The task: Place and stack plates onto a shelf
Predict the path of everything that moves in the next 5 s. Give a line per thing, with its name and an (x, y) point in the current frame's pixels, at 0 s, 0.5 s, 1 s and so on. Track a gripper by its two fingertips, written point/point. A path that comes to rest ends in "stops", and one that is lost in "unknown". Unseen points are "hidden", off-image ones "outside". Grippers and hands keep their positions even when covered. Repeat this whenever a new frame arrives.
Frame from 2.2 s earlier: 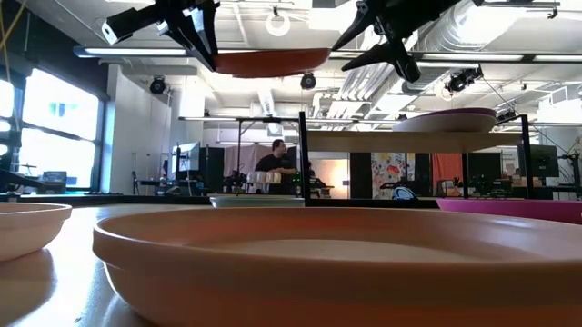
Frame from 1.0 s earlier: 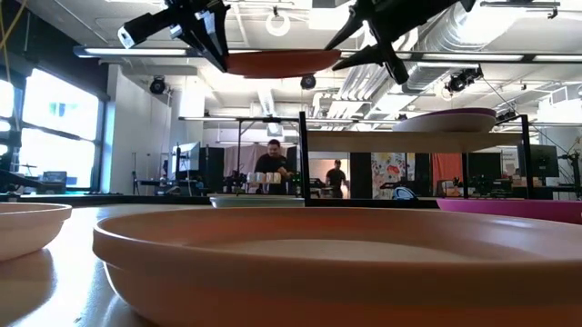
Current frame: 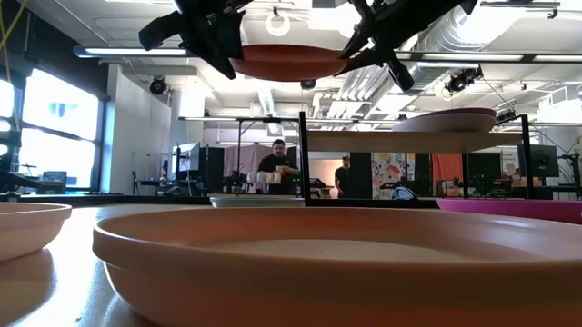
red plate: (289, 63) (296, 64) (335, 52) (392, 58) (429, 78) (449, 80) (442, 92) (442, 102) (443, 105) (445, 106) (444, 109)
robot's left gripper: (244, 73)/(236, 79) (245, 51)/(239, 60) (250, 25)/(249, 35) (245, 46)/(245, 55) (233, 62)/(235, 71) (233, 74)/(235, 81) (234, 81)/(237, 87) stops
robot's right gripper: (330, 69)/(330, 69) (335, 77)/(335, 77) (375, 61)/(375, 61) (431, 59)/(431, 59) (472, 82)/(472, 82) (489, 77)/(489, 77) (482, 91)/(482, 91) (479, 102)/(479, 102) (477, 102)/(480, 103) (471, 100)/(480, 103) (471, 89)/(481, 93)

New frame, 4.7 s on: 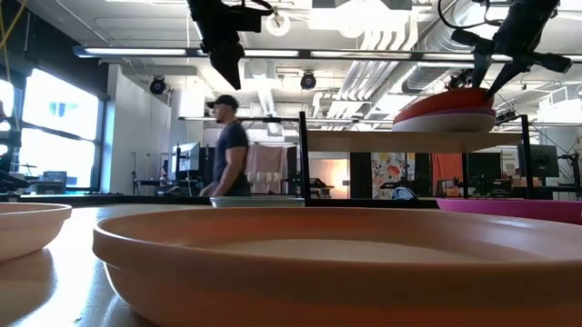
robot's left gripper: (237, 83)/(239, 89) (237, 83)/(239, 89) (241, 87)/(243, 90) (234, 95)/(235, 91) (216, 98)/(214, 89) (207, 102)/(209, 91) stops
robot's right gripper: (472, 96)/(481, 100) (473, 85)/(483, 91) (451, 73)/(460, 80) (425, 36)/(432, 46) (410, 40)/(419, 54) (476, 85)/(486, 96) (499, 140)/(506, 143) (501, 189)/(505, 187) (501, 209)/(505, 206) (514, 226)/(517, 222) (530, 219)/(530, 219)

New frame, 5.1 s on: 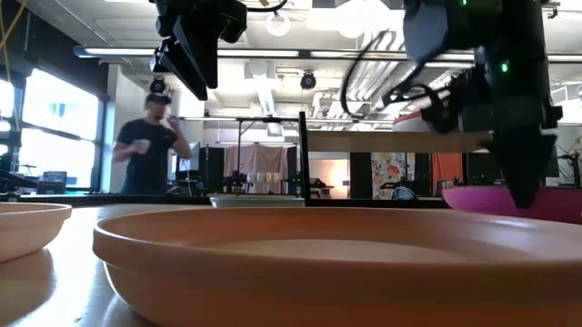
magenta plate: (528, 204) (504, 157) (480, 110) (445, 49) (412, 48) (410, 62) (415, 71) (438, 84) (450, 96) (447, 102) (446, 103)
robot's right gripper: (524, 209)/(524, 209) (501, 144)/(501, 144) (471, 75)/(471, 75) (439, 4)/(439, 4) (402, 23)/(402, 23) (400, 52)/(400, 52) (403, 57)/(403, 57) (420, 72)/(420, 72) (445, 90)/(445, 90) (442, 96)/(442, 96) (443, 97)/(443, 97)

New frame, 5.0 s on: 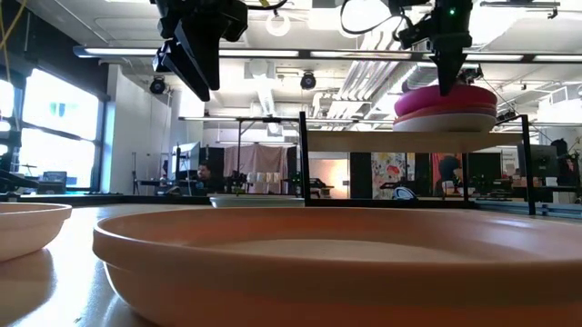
robot's left gripper: (207, 101)/(215, 92) (207, 101)/(215, 92) (214, 106)/(219, 99) (230, 138)/(228, 137) (222, 179)/(217, 182) (223, 178)/(217, 179) (223, 179)/(213, 180) (224, 187)/(214, 189) (227, 187)/(216, 189) (223, 187)/(213, 189) (215, 187)/(207, 189)
robot's right gripper: (443, 97)/(443, 97) (446, 96)/(446, 95) (432, 57)/(435, 61) (436, 55)/(439, 61) (437, 54)/(439, 59) (437, 54)/(439, 59) (434, 54)/(436, 59) stops

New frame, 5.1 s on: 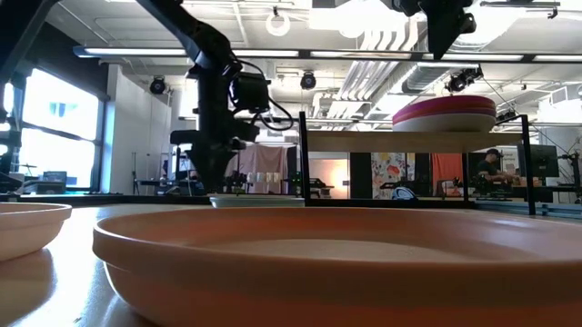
pale green plate: (257, 202) (257, 202) (258, 202) (260, 202) (257, 163) (253, 115) (249, 67) (276, 57) (284, 58) (292, 58) (299, 59)
robot's left gripper: (217, 187)/(209, 189) (224, 187)/(214, 189) (220, 200)/(210, 201) (221, 203)/(215, 205) (209, 201)/(208, 201) (217, 148)/(217, 149) (239, 78)/(239, 78) (254, 76)/(254, 76) (258, 79)/(257, 79) (259, 75)/(259, 75) (262, 75)/(261, 75)
robot's right gripper: (432, 54)/(436, 59) (432, 54)/(435, 59) (432, 54)/(436, 59) (432, 54)/(436, 59) (432, 54)/(435, 59) (423, 53)/(427, 58) (399, 56)/(405, 59) (354, 29)/(361, 34) (339, 25)/(346, 31) (329, 42)/(337, 48) (335, 49)/(336, 49)

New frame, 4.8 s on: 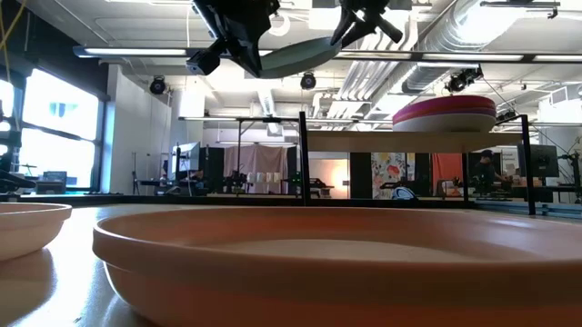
pale green plate: (296, 58) (301, 60) (304, 62) (325, 66) (344, 88) (348, 111) (348, 121) (350, 125) stops
robot's left gripper: (260, 75)/(260, 75) (263, 74)/(260, 77) (265, 70)/(260, 78) (260, 66)/(258, 74) (257, 65)/(258, 72) (257, 66)/(257, 73) (255, 68)/(256, 75) (255, 69)/(256, 76) (244, 77)/(244, 84) (217, 105)/(218, 108) (211, 109)/(214, 110)
robot's right gripper: (333, 47)/(335, 49) (337, 51)/(337, 51) (340, 54)/(340, 54) (358, 63)/(358, 63) (375, 76)/(375, 76) (373, 106)/(373, 106) (371, 120)/(371, 120) (373, 128)/(375, 128) (367, 110)/(373, 112) (366, 52)/(373, 60) (453, 31)/(463, 40)

